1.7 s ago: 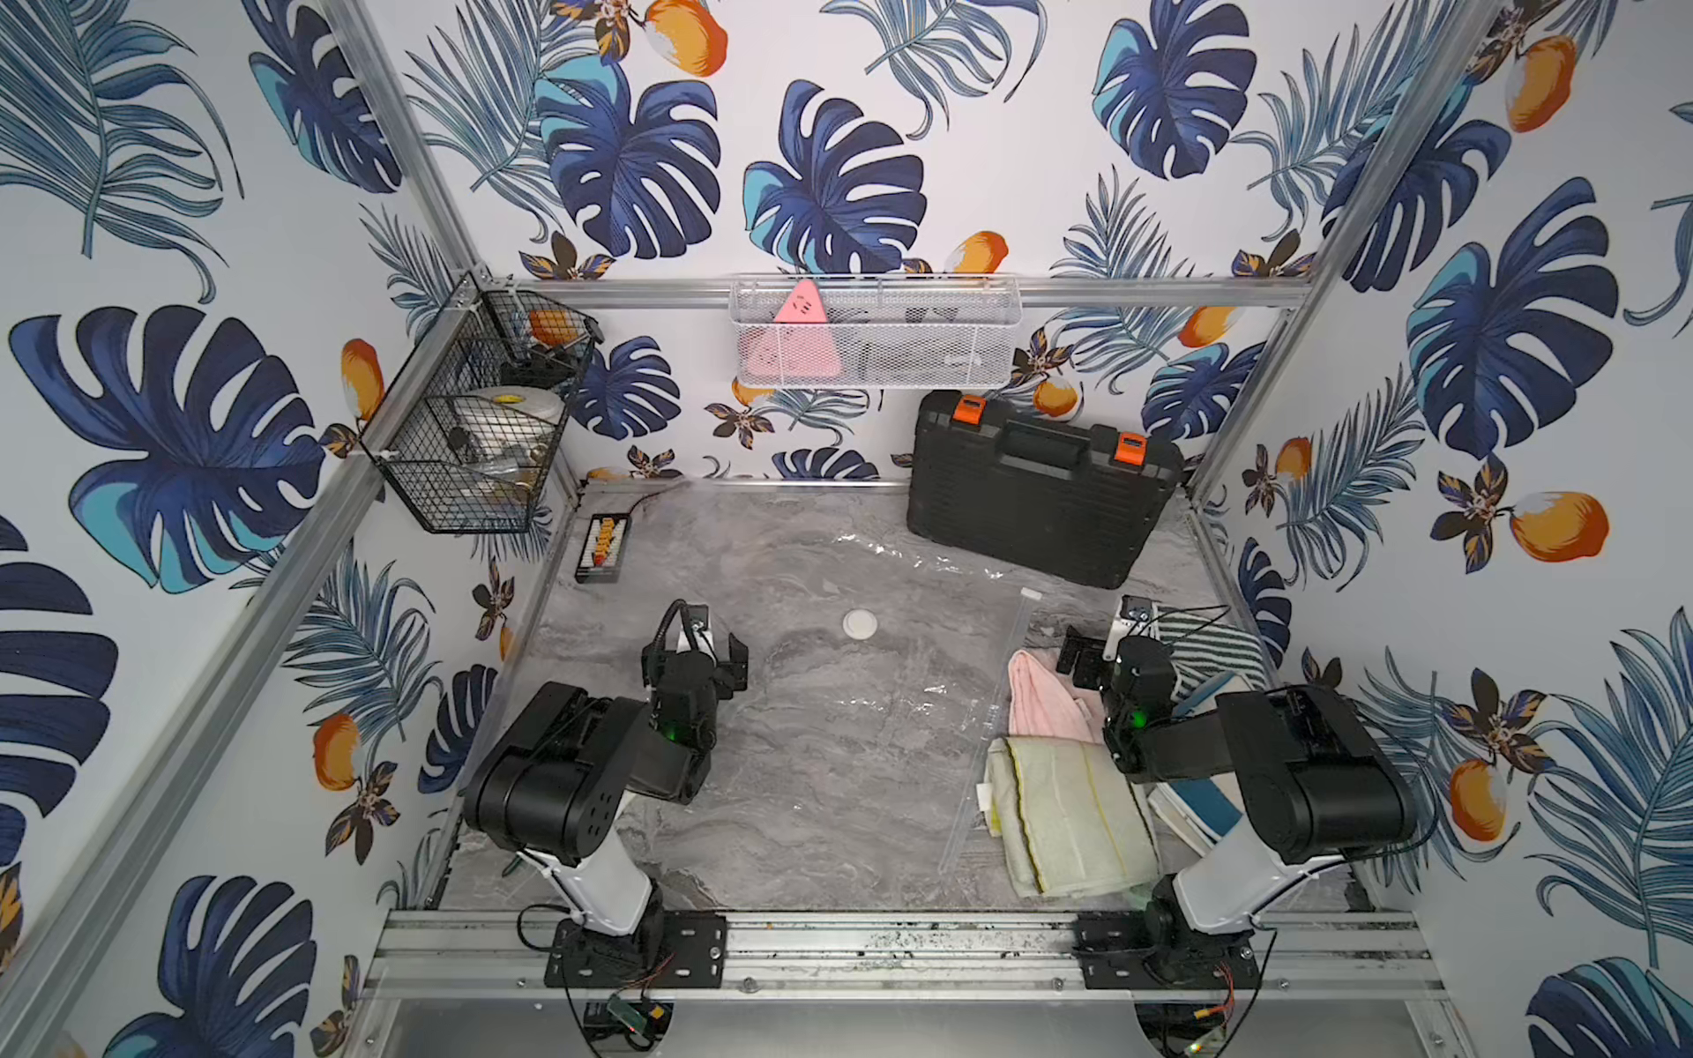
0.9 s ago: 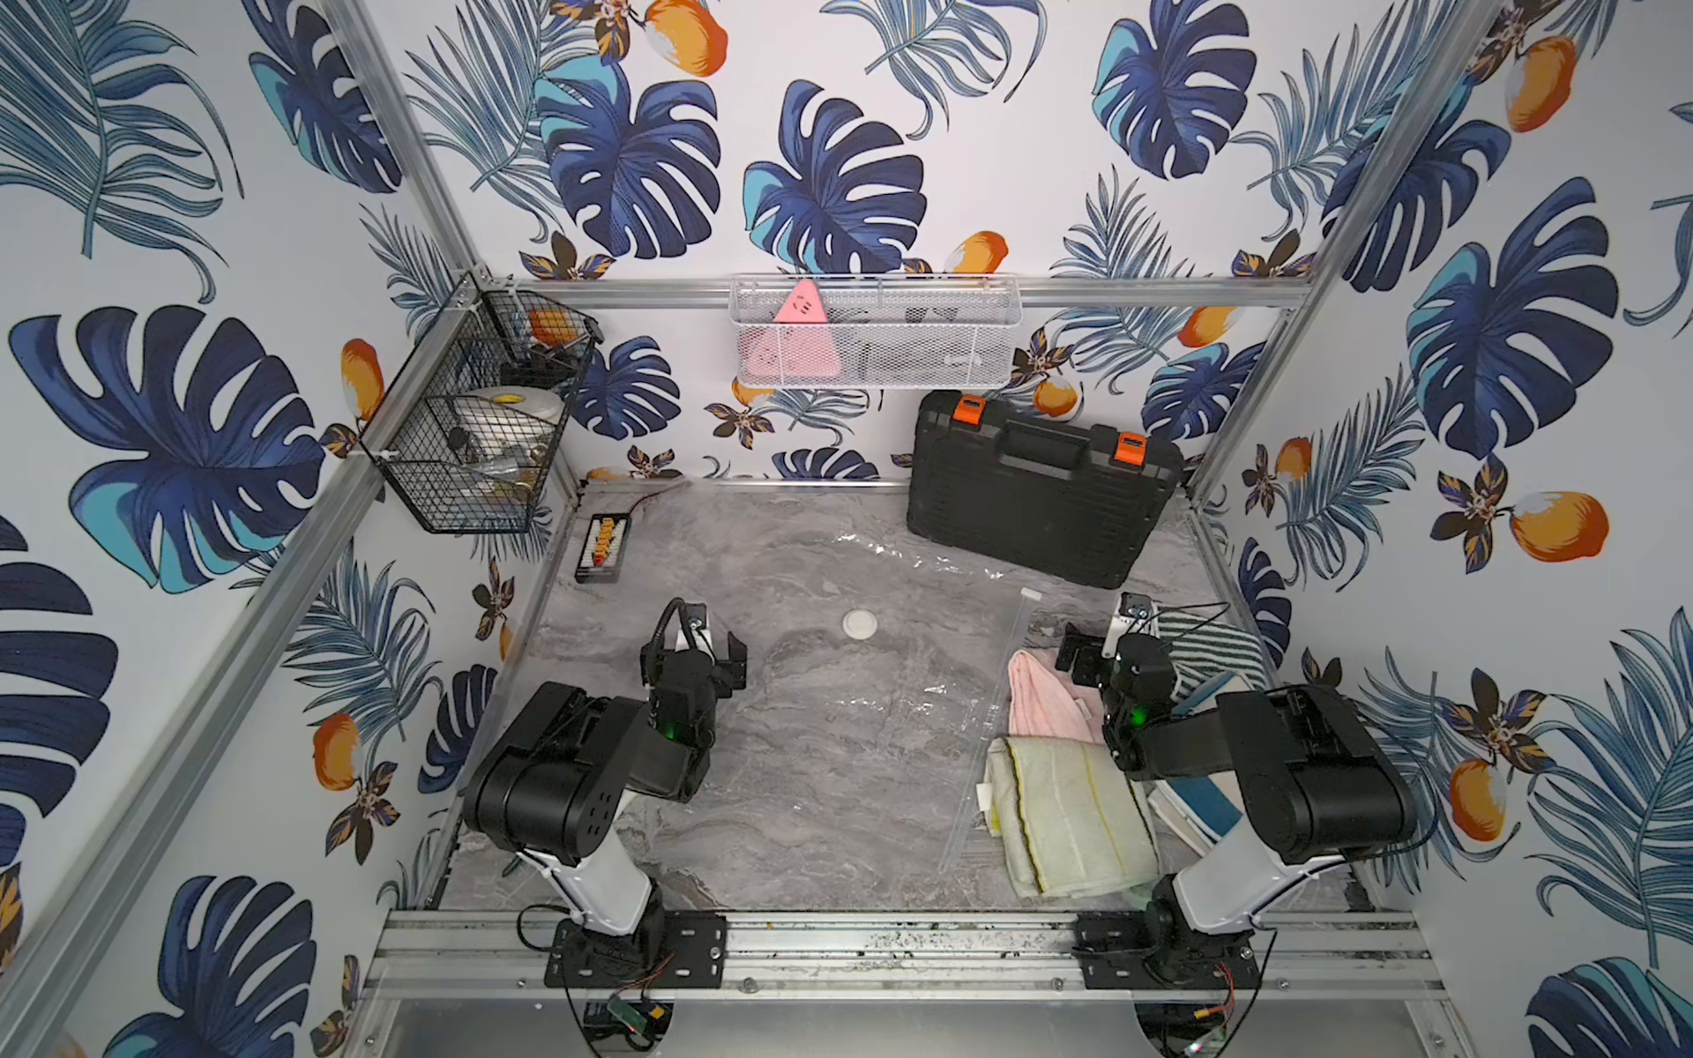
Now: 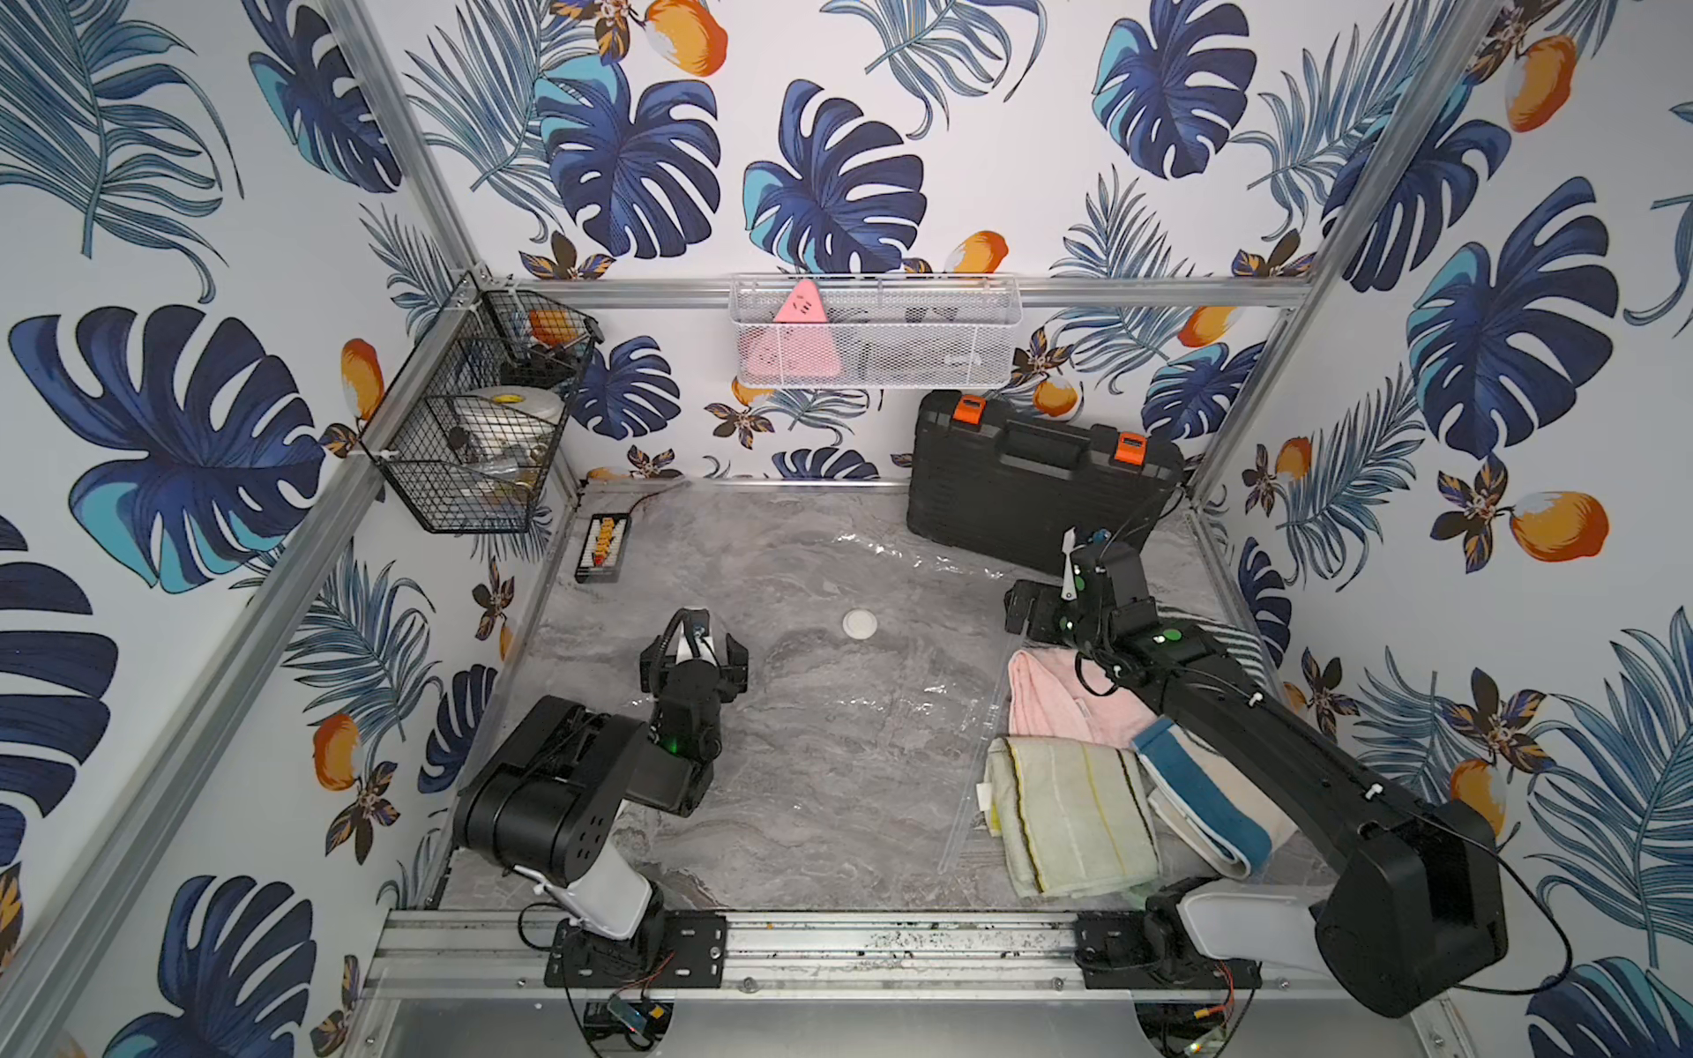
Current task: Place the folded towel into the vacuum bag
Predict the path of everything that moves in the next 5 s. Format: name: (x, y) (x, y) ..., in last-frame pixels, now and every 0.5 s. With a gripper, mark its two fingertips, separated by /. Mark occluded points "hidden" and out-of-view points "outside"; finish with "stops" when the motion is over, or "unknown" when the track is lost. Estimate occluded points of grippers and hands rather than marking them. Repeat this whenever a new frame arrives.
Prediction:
clear vacuum bag: (825, 677) (825, 677) (823, 678) (815, 684) (809, 693) (809, 693) (807, 691) (801, 688) (788, 689) stops
robot's left gripper: (662, 638)/(727, 636) (654, 558)/(726, 543) (740, 617)/(801, 610) (750, 649)/(811, 642) (755, 676)/(810, 668) (788, 726)/(842, 718) (759, 785)/(811, 767) (792, 732)/(839, 714) (780, 678)/(831, 667) (821, 704)/(881, 719) (844, 741)/(904, 754)
robot's right gripper: (1010, 597)/(1071, 607) (937, 619)/(994, 618) (891, 685)/(911, 683) (853, 727)/(873, 727) (909, 646)/(939, 653) (1010, 624)/(1060, 639) (988, 622)/(991, 623) (1023, 619)/(1026, 620) (1016, 752)/(1019, 755) (976, 743)/(992, 756) (1025, 785)/(1091, 797)

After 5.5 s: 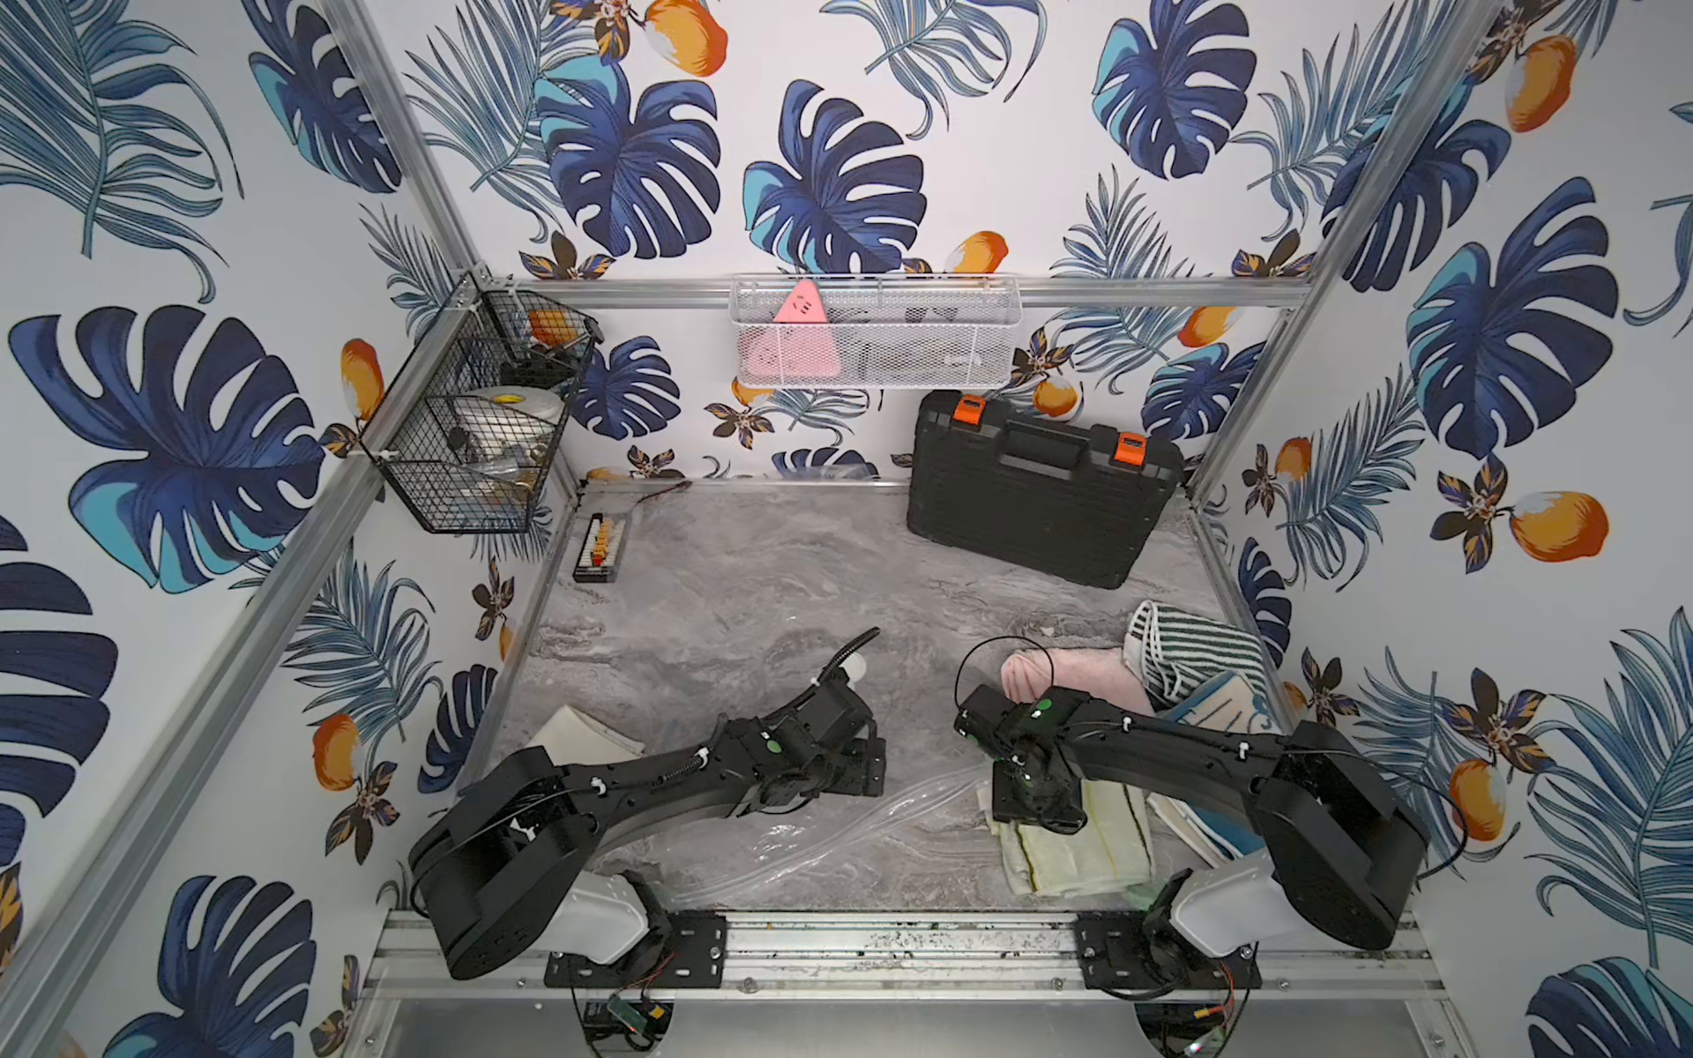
pale yellow folded towel: (1071, 815) (1044, 799) (995, 776) (950, 758) (932, 766) (939, 760) (885, 740) (877, 736) (887, 740) (913, 756) (914, 765)
robot's left gripper: (824, 760)/(883, 765) (808, 748)/(864, 752) (814, 739)/(869, 749) (789, 725)/(841, 715) (829, 755)/(888, 746) (881, 749)/(881, 749) (778, 723)/(814, 721) (832, 740)/(846, 738) (861, 749)/(873, 748) (888, 737)/(897, 735) (878, 746)/(887, 744)
robot's right gripper: (1014, 818)/(1052, 822) (1033, 747)/(1039, 750) (1033, 673)/(1041, 673) (913, 761)/(930, 759) (949, 722)/(986, 730) (970, 736)/(1000, 740) (943, 728)/(977, 734) (910, 730)/(940, 741) (922, 737)/(927, 738) (932, 739)/(939, 737) (896, 777)/(944, 763)

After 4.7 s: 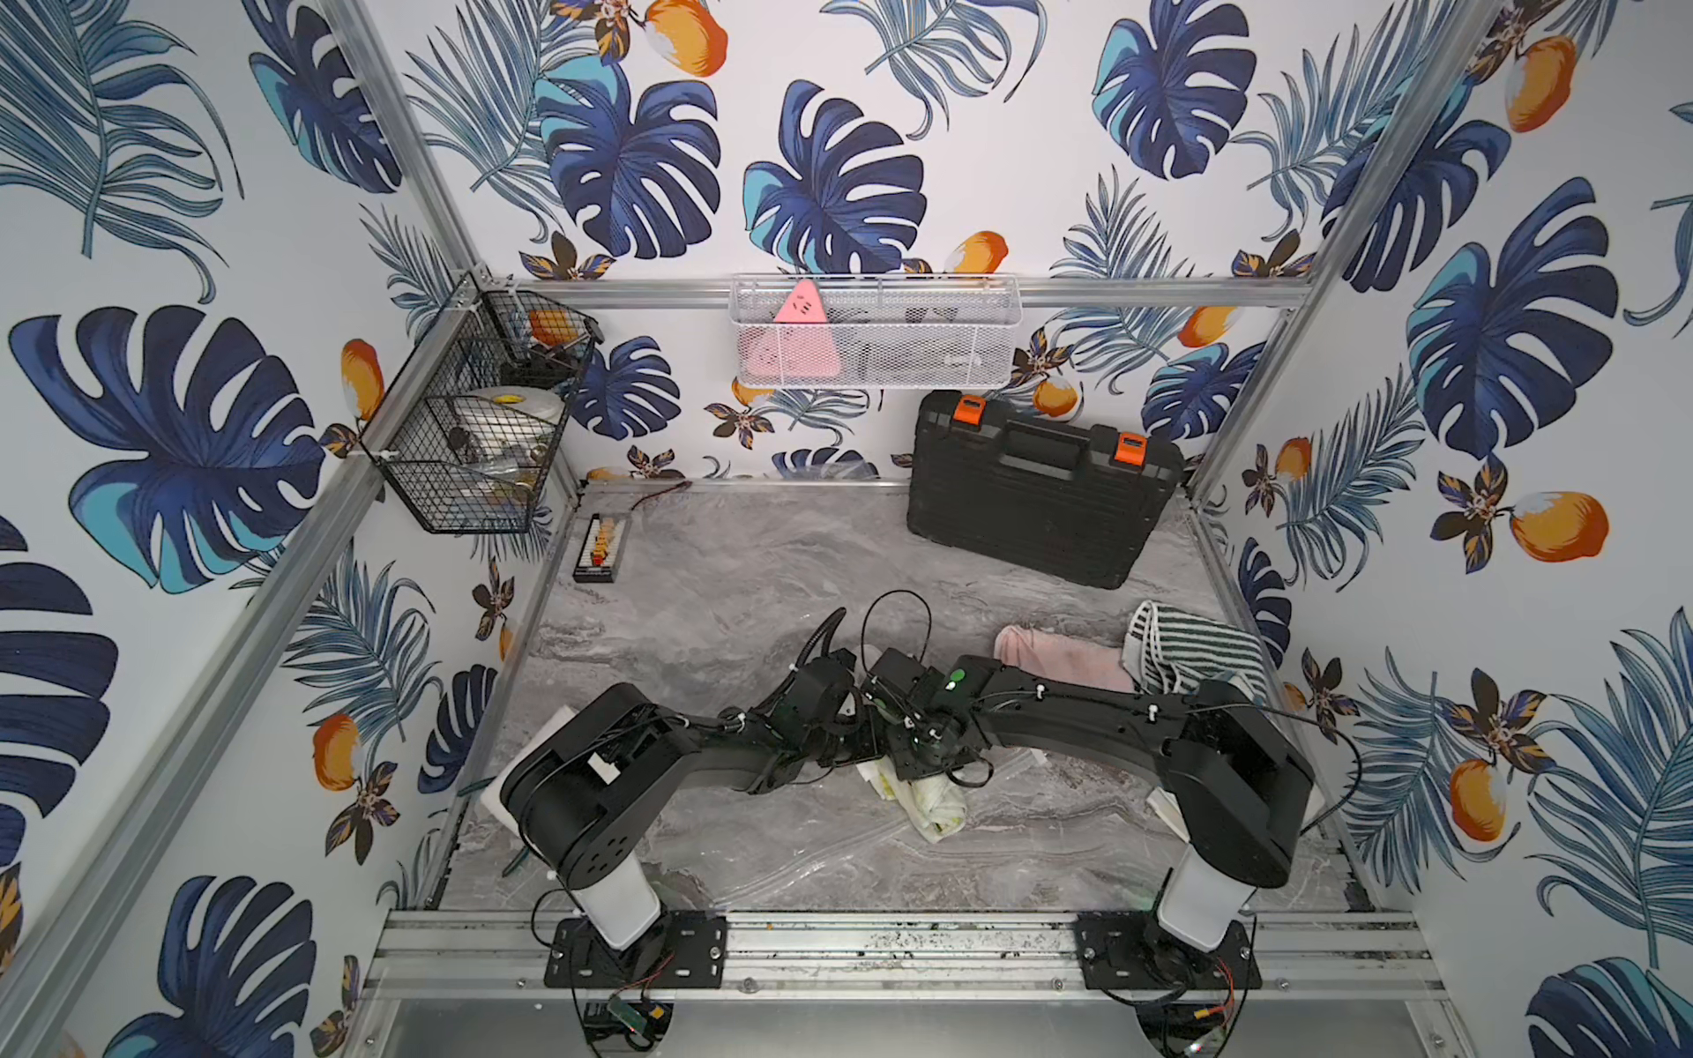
pale yellow folded towel: (913, 762) (915, 767) (944, 701) (944, 706) (946, 704) (947, 701) (951, 699) (973, 691) (931, 759) (887, 809) (886, 820)
robot's left gripper: (889, 739)/(897, 737) (862, 744)/(871, 742) (827, 719)/(868, 725) (828, 817)/(881, 861) (818, 807)/(855, 847) (820, 819)/(863, 872) (807, 799)/(841, 830) (839, 776)/(841, 777) (861, 729)/(863, 730) (881, 742)/(883, 743) (878, 750)/(880, 751)
robot's right gripper: (909, 766)/(925, 762) (891, 786)/(943, 767) (947, 711)/(960, 711) (948, 714)/(962, 717) (954, 711)/(968, 713) (955, 711)/(969, 713) (955, 712)/(969, 714) (971, 679)/(985, 681) (924, 828)/(938, 828) (891, 825)/(906, 827) (838, 786)/(888, 795)

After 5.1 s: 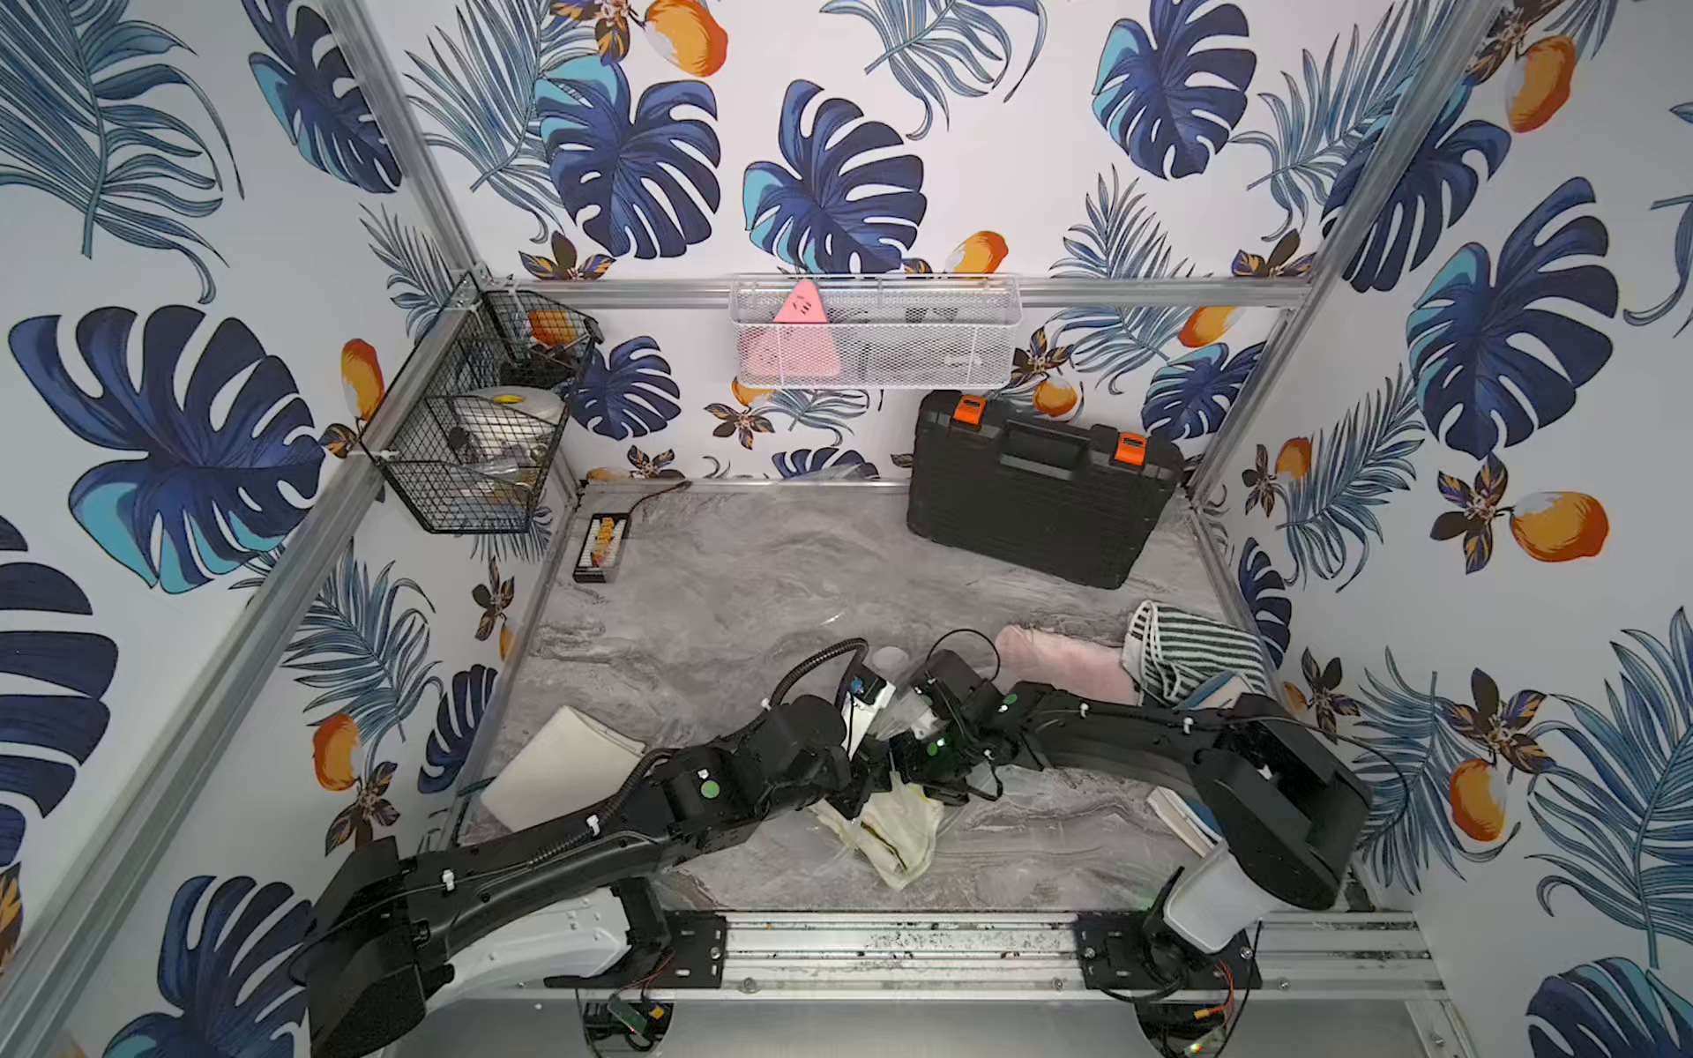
pale yellow folded towel: (886, 823) (902, 825) (846, 786) (801, 750) (801, 729) (801, 708) (785, 701) (765, 698) (752, 697) (771, 704) (790, 710)
robot's left gripper: (883, 748)/(884, 749) (887, 772)/(888, 773) (882, 773)/(883, 775) (882, 748)/(883, 749) (905, 750)/(906, 751) (903, 764)/(904, 764) (893, 767)/(894, 768) (900, 767)/(902, 768) (883, 756)/(909, 773) (840, 718)/(870, 723) (840, 756)/(869, 759)
robot's right gripper: (853, 788)/(905, 800) (925, 825)/(954, 842) (852, 786)/(857, 789) (852, 765)/(884, 792) (887, 802)/(904, 823) (838, 758)/(842, 763) (811, 763)/(812, 764) (787, 760)/(792, 763) (794, 741)/(819, 757) (896, 794)/(936, 813) (998, 705)/(1046, 721)

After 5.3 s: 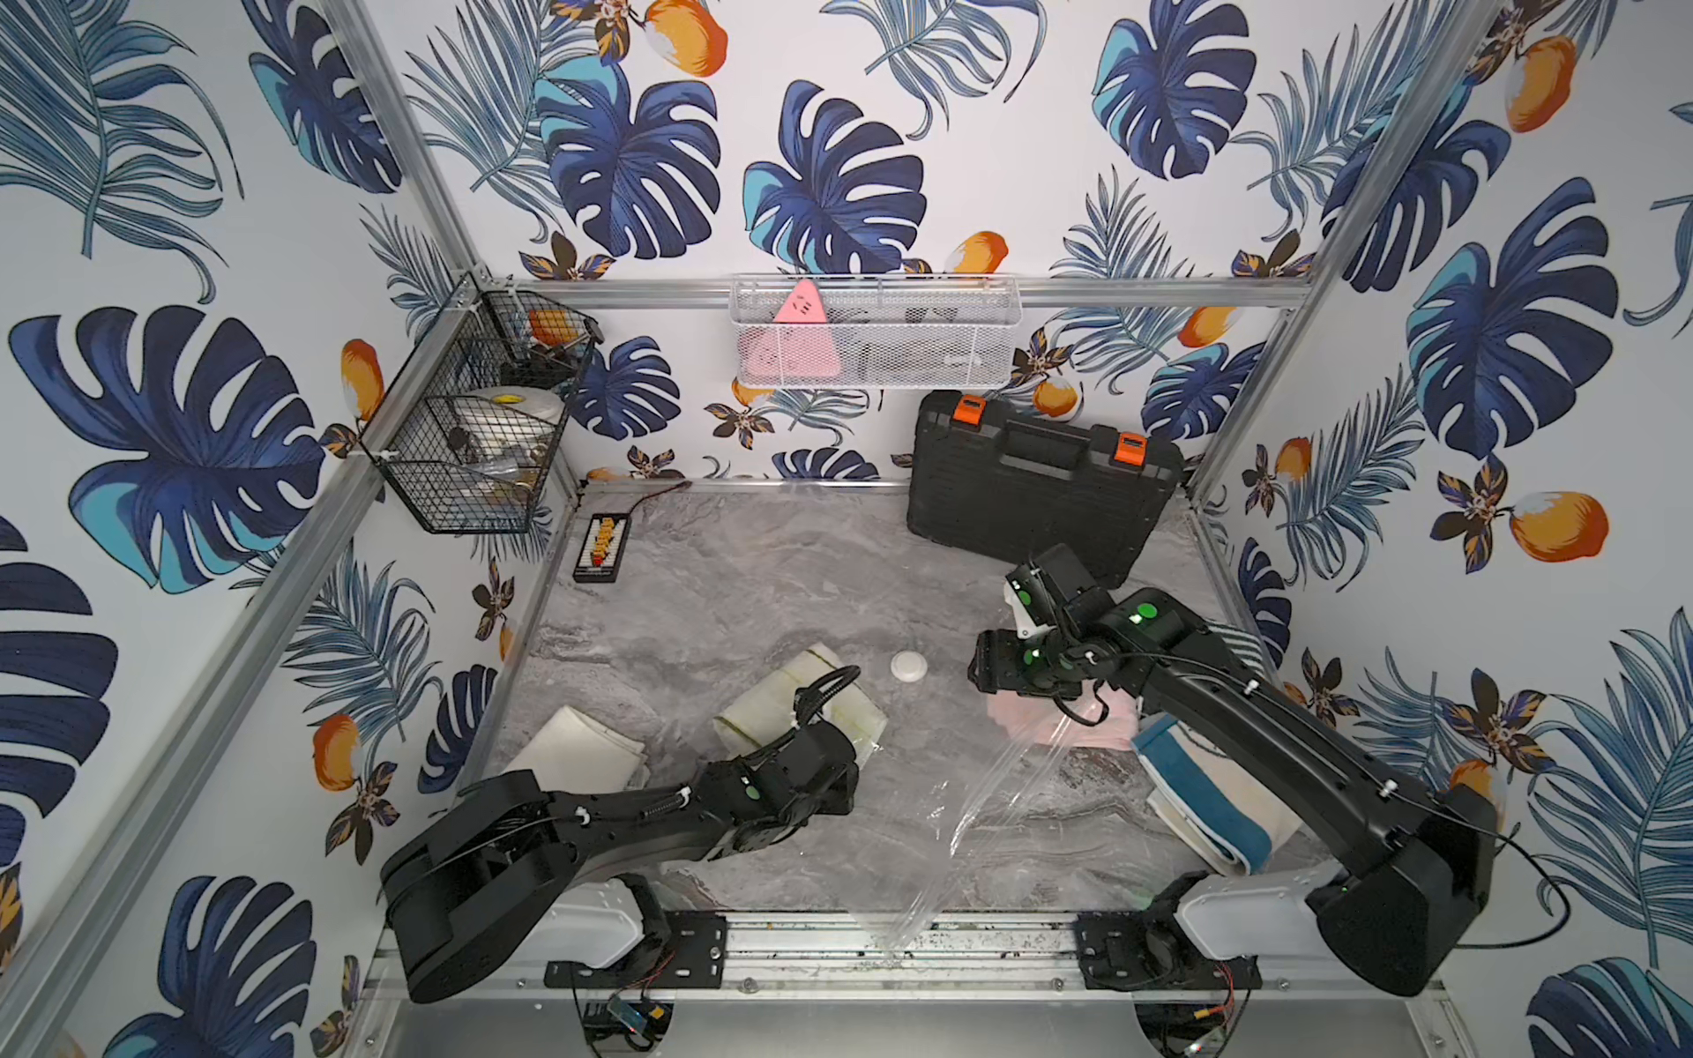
clear vacuum bag: (828, 698) (816, 692) (807, 688) (807, 688) (807, 688) (807, 688) (816, 692) (823, 697) (806, 697) (788, 693) (788, 693)
pale yellow folded towel: (801, 714) (781, 689) (764, 669) (762, 667) (762, 667) (762, 667) (771, 671) (781, 677) (746, 678) (709, 674) (709, 674)
pink folded towel: (1066, 688) (1066, 688) (1066, 688) (1066, 688) (1066, 688) (1066, 688) (1054, 664) (1046, 646) (1028, 668) (1011, 685) (1024, 670)
robot's left gripper: (824, 770)/(853, 770) (758, 737)/(790, 729) (755, 706)/(787, 699) (805, 673)/(843, 674) (858, 783)/(894, 787) (768, 773)/(805, 767) (766, 777)/(804, 772) (713, 774)/(754, 763) (742, 719)/(785, 711) (857, 749)/(896, 755) (869, 739)/(908, 748)
robot's right gripper: (971, 674)/(1018, 679) (912, 804)/(948, 799) (814, 824)/(847, 820) (978, 702)/(1041, 716) (1038, 698)/(1104, 707) (1002, 686)/(1063, 698) (1025, 696)/(1052, 704) (1038, 640)/(1048, 644) (974, 678)/(1006, 687) (1044, 652)/(1099, 678) (1038, 700)/(1067, 715)

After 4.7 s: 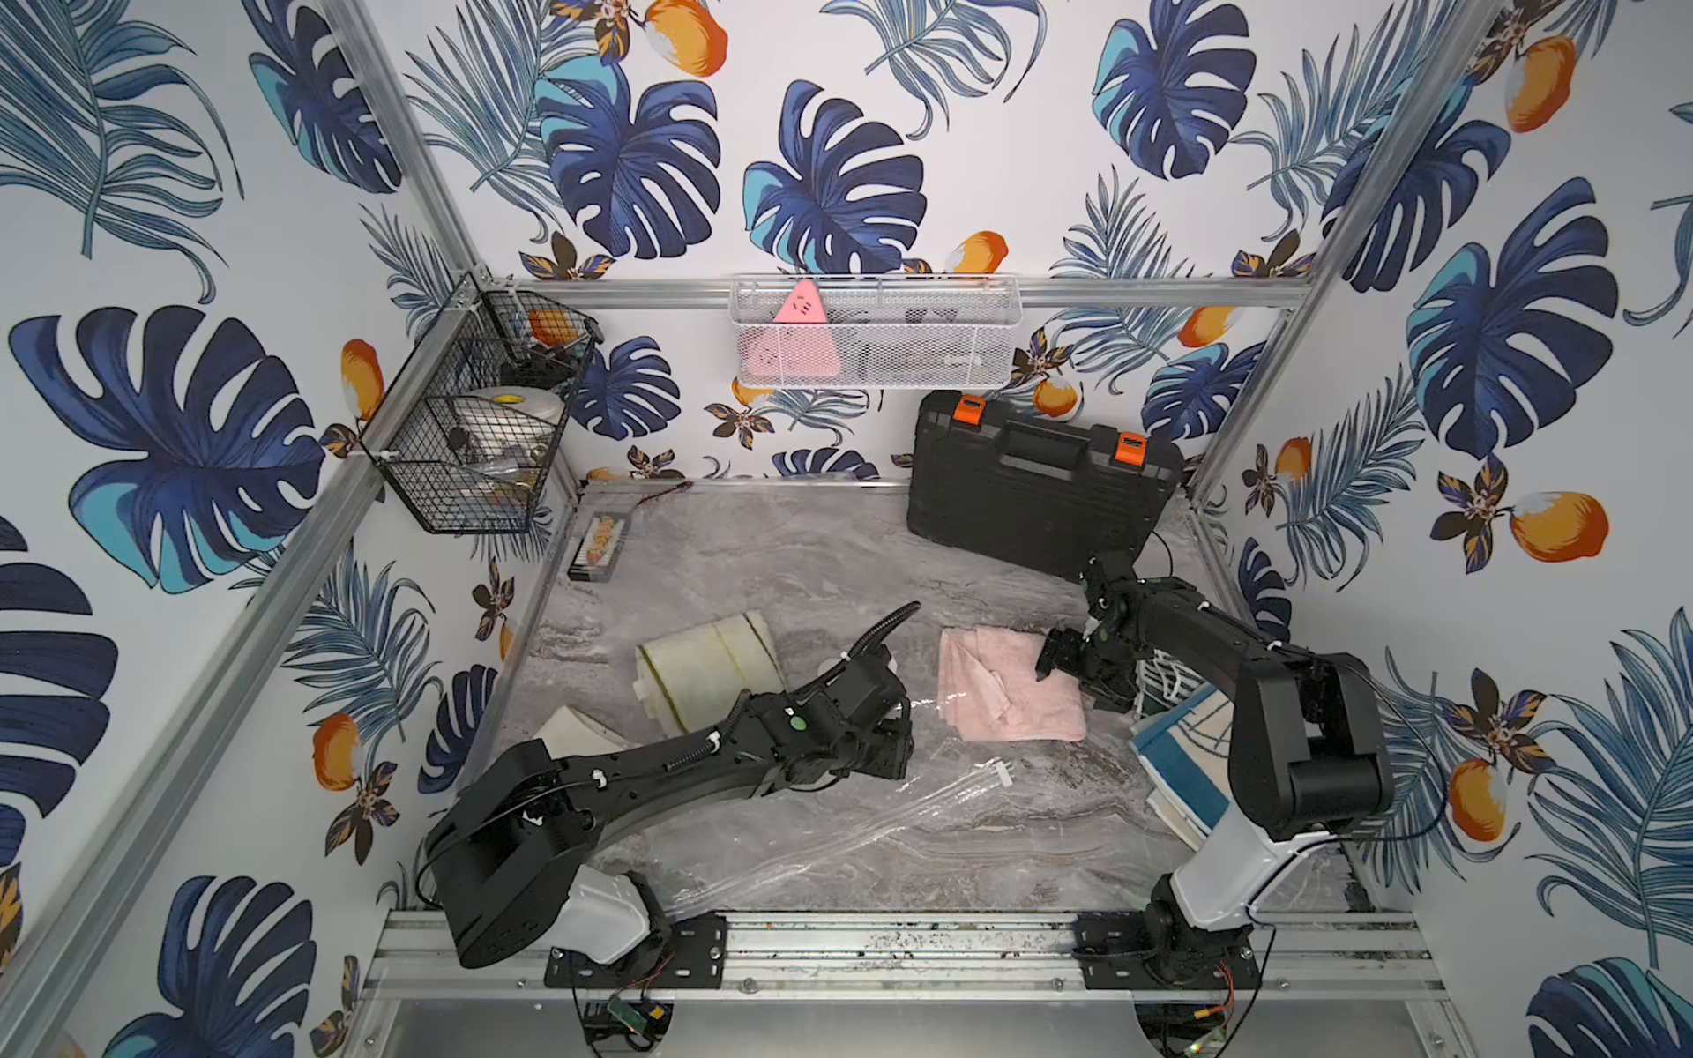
pale yellow folded towel: (709, 674) (709, 674) (709, 674) (709, 674) (709, 674) (709, 674) (724, 662) (736, 659) stops
pink folded towel: (1011, 685) (1036, 657) (967, 645) (930, 745) (937, 755) (939, 764) (932, 710) (980, 681) (1004, 680) (1013, 692) (1019, 698)
robot's left gripper: (873, 739)/(912, 747) (858, 728)/(898, 738) (778, 657)/(821, 658) (844, 719)/(869, 725) (895, 747)/(910, 748) (862, 741)/(878, 741) (814, 736)/(839, 735) (844, 774)/(886, 791) (838, 799)/(882, 841) (842, 793)/(874, 835) (847, 785)/(883, 835)
robot's right gripper: (1041, 679)/(1092, 704) (1065, 669)/(1068, 671) (947, 634)/(953, 635) (977, 719)/(982, 719) (946, 728)/(952, 727) (913, 774)/(963, 766) (936, 730)/(948, 729) (968, 711)/(982, 711) (1015, 695)/(1029, 699) (1016, 706)/(1030, 710) (1019, 712)/(1033, 716)

